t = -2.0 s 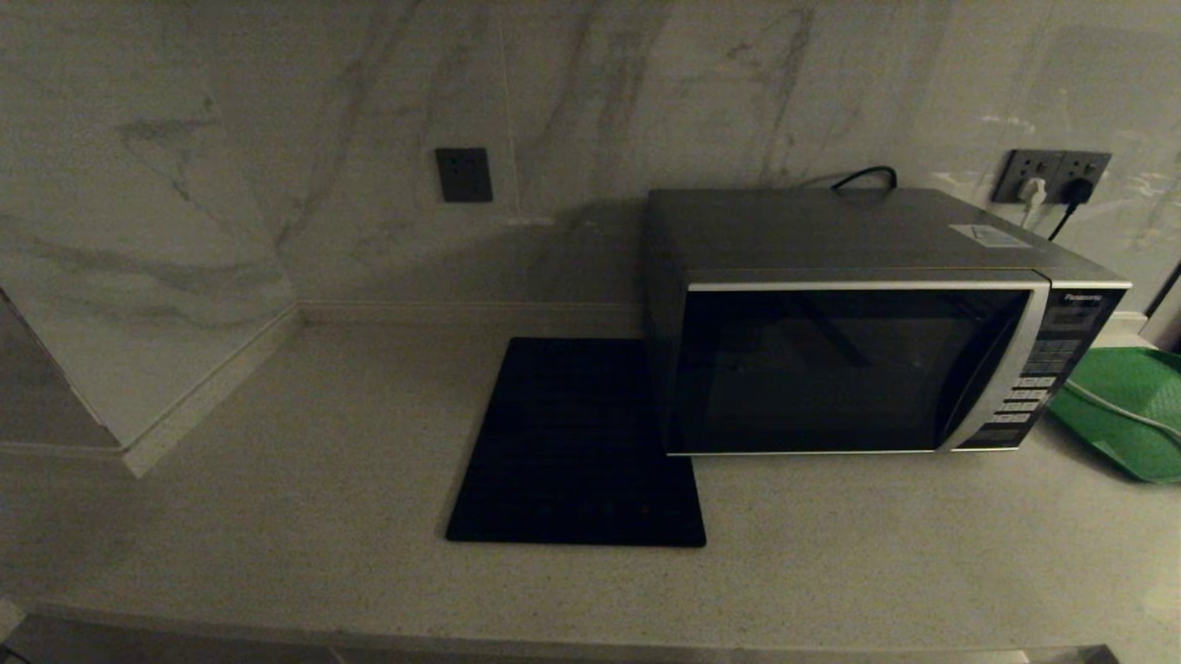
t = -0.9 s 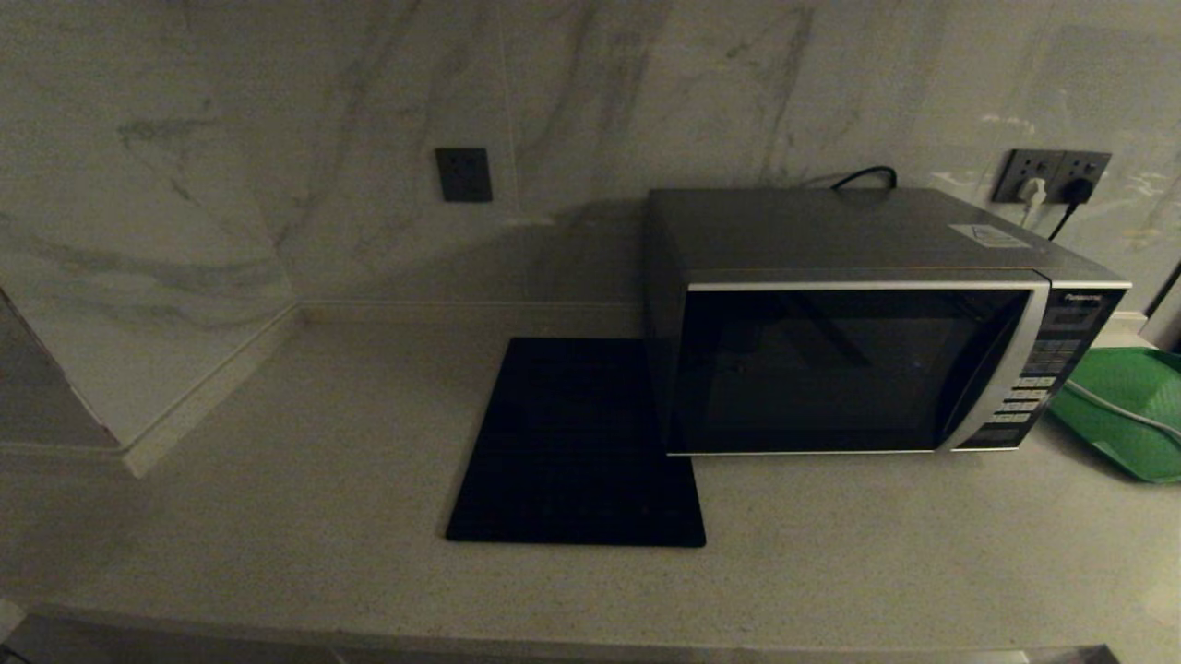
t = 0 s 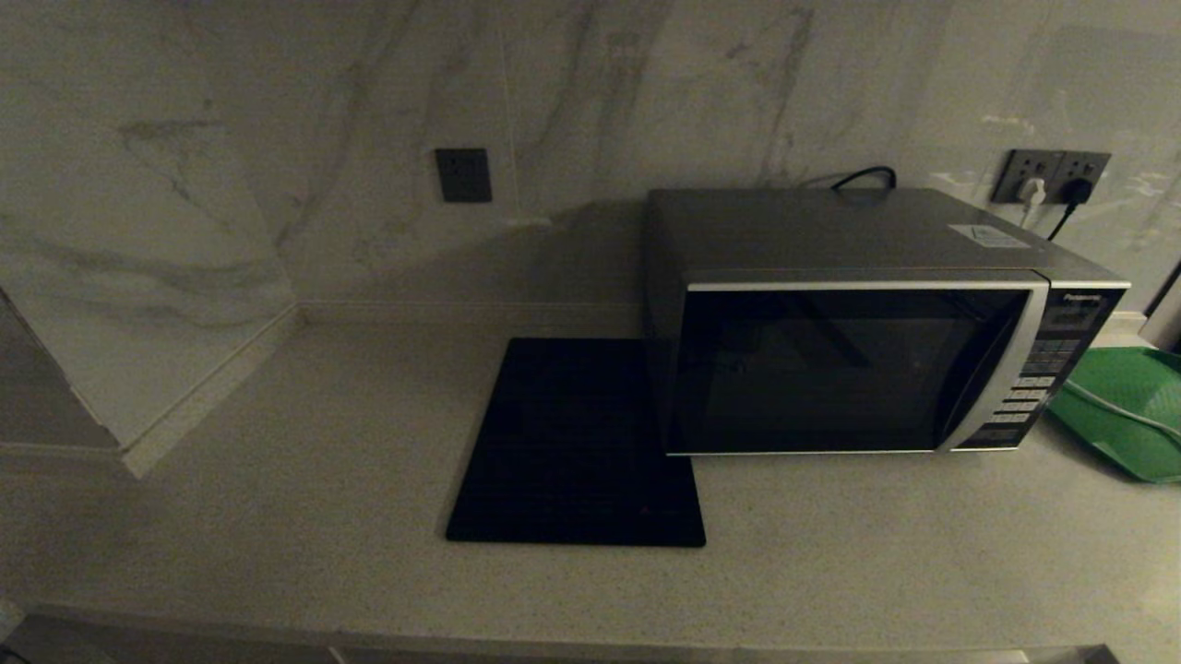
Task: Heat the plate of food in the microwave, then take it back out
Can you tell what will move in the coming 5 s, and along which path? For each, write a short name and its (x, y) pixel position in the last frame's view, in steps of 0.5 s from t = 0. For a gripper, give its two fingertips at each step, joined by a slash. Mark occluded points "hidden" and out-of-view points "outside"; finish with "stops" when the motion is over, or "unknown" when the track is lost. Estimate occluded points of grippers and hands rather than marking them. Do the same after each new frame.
robot's right gripper: outside outside outside outside (1104, 365)/outside (1062, 347)/outside (1061, 378)/outside (995, 408)/(1118, 418) (959, 382)/(1072, 398) (978, 382)/(1094, 407) (963, 381)/(1072, 409)

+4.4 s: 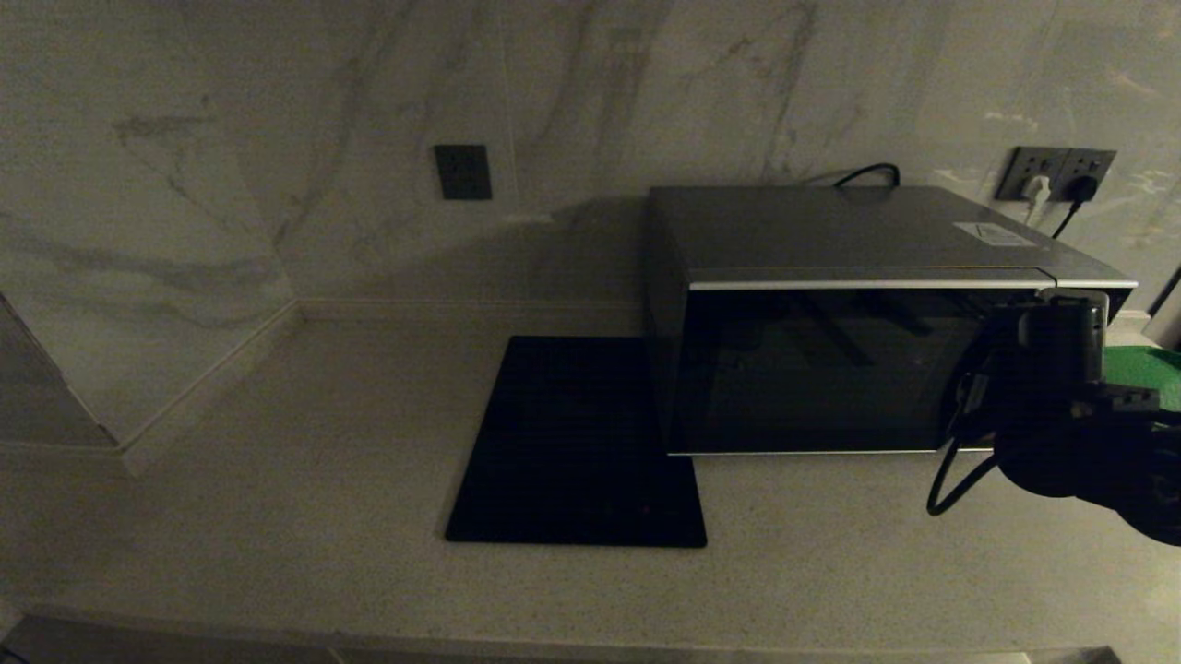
microwave door: (841, 367) (841, 367) (841, 367) (841, 367) (841, 367) (851, 369) (861, 371) (871, 377) (880, 384) (889, 391) (903, 404)
robot's right gripper: (978, 383)/(1095, 406) (965, 381)/(1074, 409) (975, 380)/(1081, 409) (988, 383)/(1091, 413) (986, 382)/(1085, 412) (1005, 389)/(1053, 404) (1026, 394)/(1043, 399) (1057, 401)/(1074, 407) (1027, 417)/(1044, 423) (1048, 429)/(1066, 435) (1089, 461)/(1112, 470)

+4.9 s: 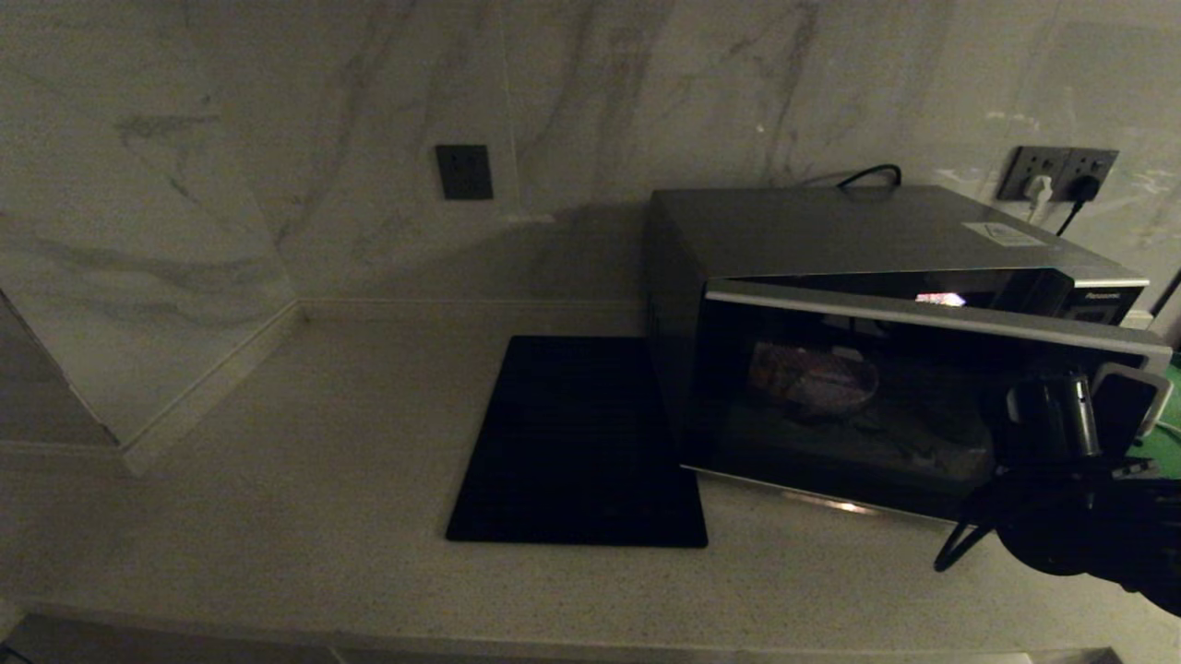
microwave door: (904, 404) (893, 407) (872, 403) stops
pink plate of fries: (808, 373) (799, 370) (786, 364) stops
robot's right gripper: (1086, 459)/(1108, 468) (1064, 475)/(1088, 484) (1018, 471)/(1042, 479) (1021, 473)/(1046, 481) (1023, 474)/(1049, 483) (1003, 470)/(1093, 500) (1041, 451)/(1171, 497) (1093, 355)/outside outside outside outside

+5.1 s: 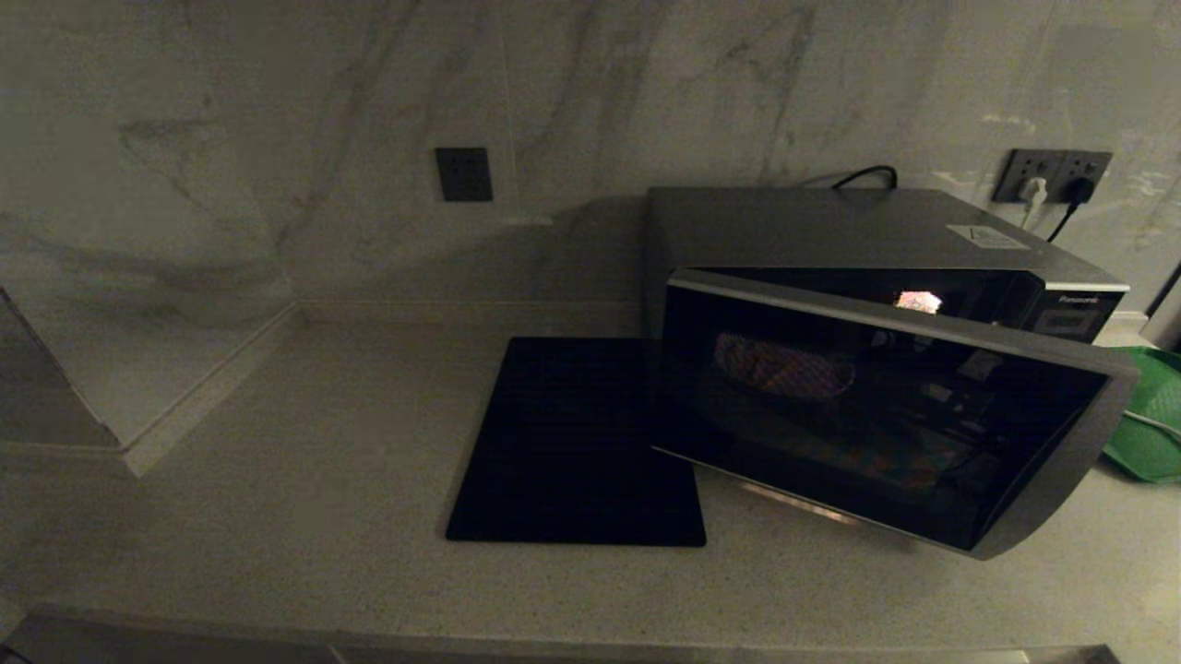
microwave door: (873, 404) (873, 404) (873, 404) (873, 404) (880, 419) (886, 441) (888, 456) (882, 475) (857, 492) (817, 500) (770, 502)
robot's right gripper: outside (1163, 280)/(1166, 282) (1064, 304)/(1066, 306) (1040, 324)/(1043, 325) (1040, 357)/(1043, 358) (1052, 380)/(1055, 381) (1010, 406)/(1013, 407) (990, 425)/(993, 425) (978, 461)/(981, 461) (947, 488)/(950, 489) (884, 518)/(887, 518)

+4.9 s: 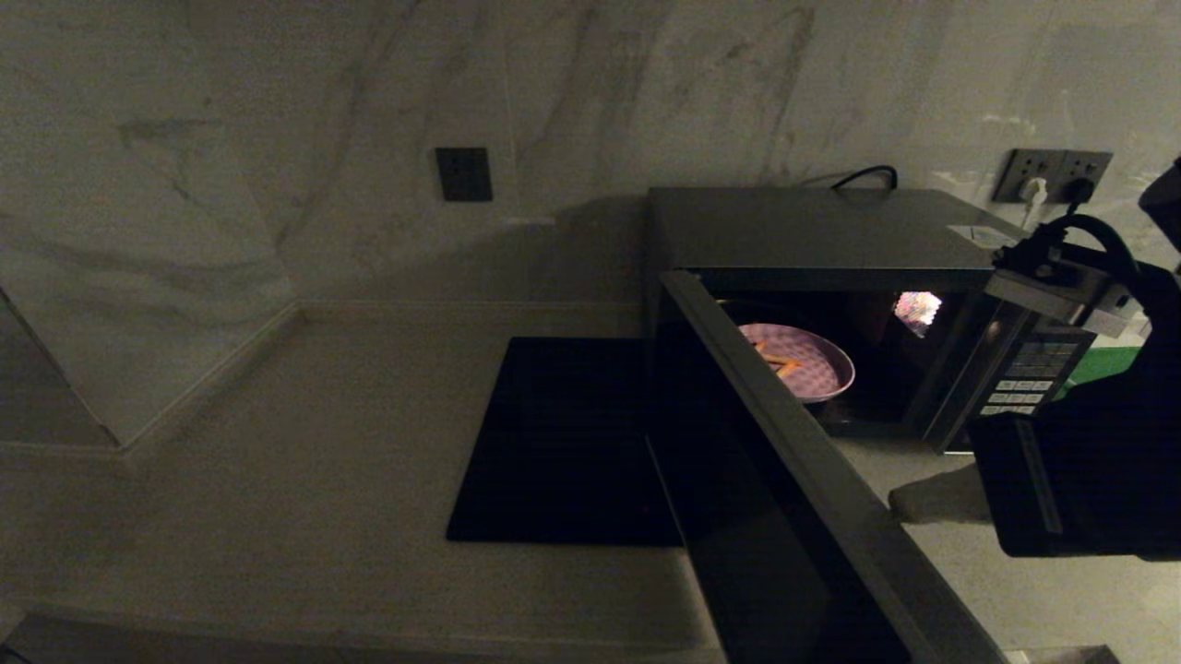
microwave door: (784, 504) (729, 498) (695, 495) stops
robot's right gripper: (907, 510)/(910, 510) (825, 534)/(828, 534) (780, 550)/(784, 549) (794, 500)/(797, 500) (928, 408)/(932, 409) (968, 421)/(971, 422) (900, 392)/(938, 410) (882, 374)/(945, 419) (858, 391)/(923, 445) (846, 401)/(909, 457) (828, 393)/(888, 447)

